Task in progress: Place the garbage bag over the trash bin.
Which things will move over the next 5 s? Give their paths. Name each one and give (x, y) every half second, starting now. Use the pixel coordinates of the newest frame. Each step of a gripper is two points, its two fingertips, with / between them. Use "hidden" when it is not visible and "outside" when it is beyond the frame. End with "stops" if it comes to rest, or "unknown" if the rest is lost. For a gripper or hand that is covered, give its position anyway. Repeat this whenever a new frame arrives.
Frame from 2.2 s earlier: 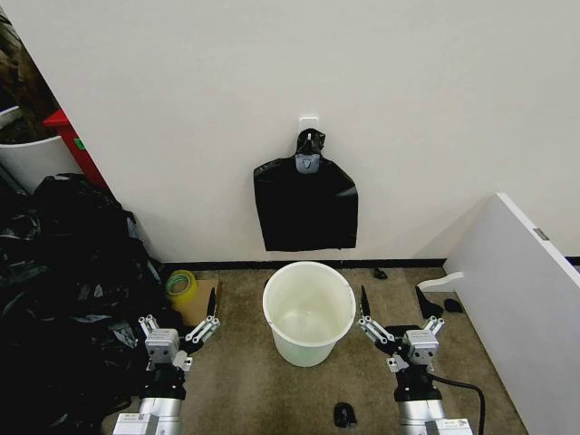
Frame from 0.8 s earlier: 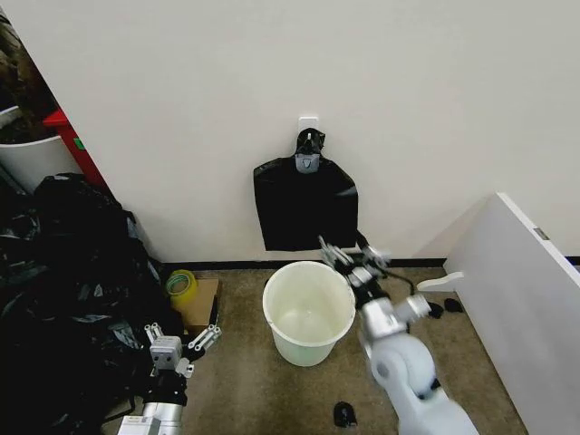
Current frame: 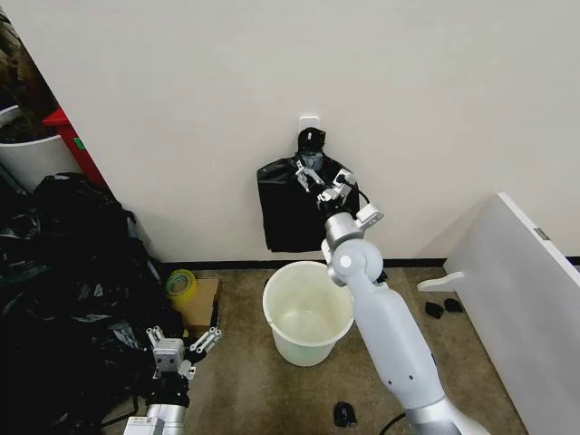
black garbage bag: (307, 200) (311, 199) (310, 199) (310, 199) (309, 199) (307, 206) (306, 213) (305, 220) (308, 218) (315, 209) (314, 210)
robot's left gripper: (172, 303)/(215, 304) (173, 303)/(216, 303) (172, 302)/(215, 303) (175, 302)/(217, 303) (176, 301)/(218, 302) (181, 298)/(222, 300) (179, 298)/(221, 299) (180, 297)/(221, 299) (180, 296)/(222, 298) (191, 277)/(232, 282) (265, 217)/(300, 239)
robot's right gripper: (320, 168)/(299, 155) (316, 162)/(303, 154) (312, 159)/(312, 159) (313, 199)/(313, 199) (310, 244)/(310, 244) (309, 285)/(309, 285) (298, 321)/(298, 321) (299, 333)/(299, 334) (302, 330)/(302, 330) (326, 272)/(326, 273) (318, 277)/(318, 277)

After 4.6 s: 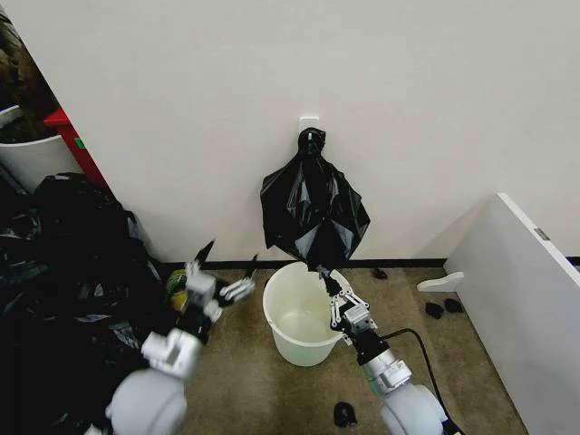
black garbage bag: (314, 210) (314, 210) (314, 210) (314, 211) (314, 211) (313, 212) (312, 214) (311, 215) (311, 216) (310, 219) (308, 220)
robot's left gripper: (202, 264)/(242, 273) (277, 208)/(310, 231) (297, 216)/(326, 240) (308, 231)/(323, 242) (302, 230)/(302, 230) (289, 208)/(290, 208) (286, 217)/(286, 217) (287, 219)/(287, 219) (290, 221)/(290, 221) (294, 226)/(295, 226) (285, 226)/(285, 226)
robot's right gripper: (325, 274)/(325, 274) (320, 277)/(319, 277) (321, 278)/(321, 278) (322, 279)/(322, 279) (327, 276)/(326, 276) (343, 274)/(332, 279) (351, 251)/(318, 265) (338, 226)/(305, 243) (332, 212)/(313, 222) (342, 228)/(334, 233) (341, 225)/(341, 225)

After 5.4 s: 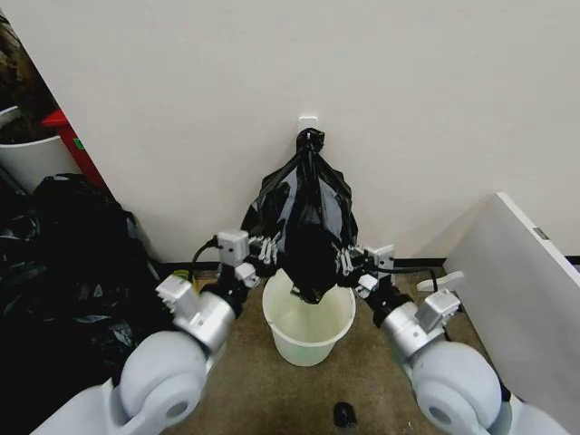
black garbage bag: (302, 225) (303, 245) (305, 264) (307, 275) (309, 284) (310, 293) (308, 301) (306, 310) (305, 314) stops
robot's left gripper: (281, 222)/(281, 222) (278, 249)/(278, 249) (283, 216)/(283, 216) (294, 212)/(294, 212) (290, 247)/(290, 247) (268, 273)/(268, 273) (257, 297)/(257, 297) (250, 310)/(250, 310) (243, 320)/(243, 320) (243, 311)/(245, 311) (220, 315)/(241, 317)
robot's right gripper: (329, 231)/(329, 231) (338, 256)/(338, 256) (356, 231)/(356, 231) (363, 231)/(362, 231) (351, 263)/(351, 263) (354, 295)/(354, 295) (358, 318)/(357, 318) (357, 332)/(357, 332) (352, 338)/(352, 338) (353, 331)/(353, 331) (363, 343)/(347, 344)

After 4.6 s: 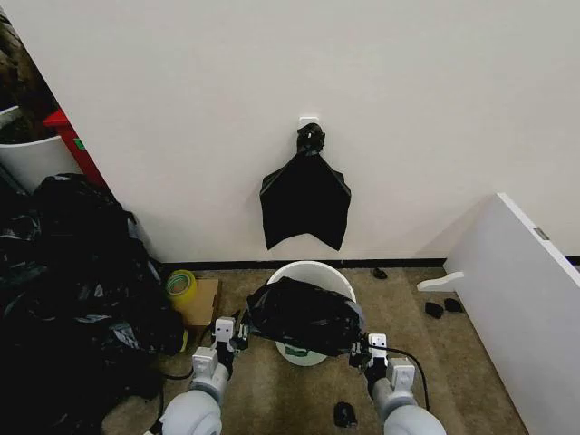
robot's left gripper: (240, 313)/(246, 313) (217, 314)/(242, 317) (217, 305)/(250, 311) (218, 296)/(247, 305) (218, 295)/(245, 305) (225, 297)/(253, 309) (226, 295)/(254, 307) (227, 297)/(255, 310) (228, 297)/(256, 310) (226, 298)/(255, 315) (227, 295)/(258, 309)
robot's right gripper: (353, 332)/(351, 332) (365, 343)/(345, 345) (372, 337)/(337, 343) (371, 330)/(335, 338) (348, 302)/(314, 311) (314, 291)/(285, 296) (289, 293)/(269, 295) (275, 294)/(267, 295) (272, 293)/(272, 293) (280, 282)/(280, 282) (293, 293)/(278, 295)

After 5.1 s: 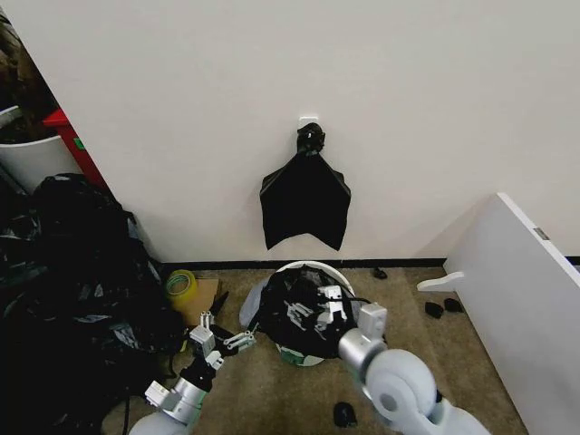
black garbage bag: (304, 313) (304, 313) (304, 313) (304, 313) (305, 313) (309, 312) (307, 301) (304, 291) (299, 294) (292, 304) (290, 308)
white trash bin: (308, 313) (308, 313) (308, 313) (308, 313) (309, 313) (312, 311) (314, 303) (316, 296) (312, 299) (306, 310) (304, 315)
robot's left gripper: (228, 295)/(259, 309) (224, 310)/(258, 314) (199, 316)/(236, 319) (195, 318)/(234, 321) (197, 317)/(236, 320) (200, 318)/(238, 321) (199, 316)/(237, 317) (201, 310)/(239, 311) (196, 307)/(233, 307) (196, 306)/(233, 305) (201, 308)/(238, 308)
robot's right gripper: (299, 293)/(281, 295) (363, 253)/(335, 269) (359, 244)/(341, 261) (343, 255)/(328, 272) (330, 265)/(324, 273) (327, 272)/(326, 273) (339, 266)/(338, 266) (355, 272)/(355, 272) (356, 277)/(356, 276) (350, 297)/(349, 296) (347, 308)/(339, 304)

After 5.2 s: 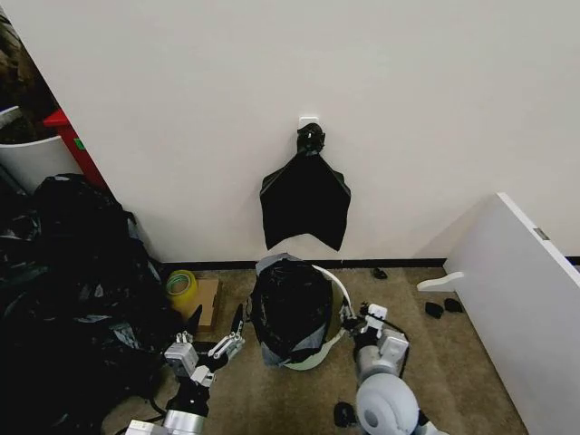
white trash bin: (304, 315) (304, 315) (304, 315) (304, 315) (304, 315) (304, 315) (303, 315) (299, 312) (292, 306) (284, 303) (281, 304)
robot's left gripper: (202, 308)/(239, 308) (214, 311)/(251, 311) (213, 314)/(248, 313) (223, 288)/(256, 284) (234, 300)/(264, 291) (252, 311)/(281, 303) (257, 316)/(272, 311) (261, 316)/(261, 316) (251, 310)/(251, 310) (245, 311)/(245, 311) (237, 306)/(237, 306)
robot's right gripper: (360, 304)/(344, 298) (356, 297)/(325, 295) (331, 294)/(316, 293) (327, 295)/(327, 295) (330, 295)/(330, 295) (329, 297)/(329, 297) (331, 298)/(331, 298) (329, 298)/(329, 298) (328, 290)/(328, 290) (344, 288)/(344, 288) (342, 290)/(328, 296)

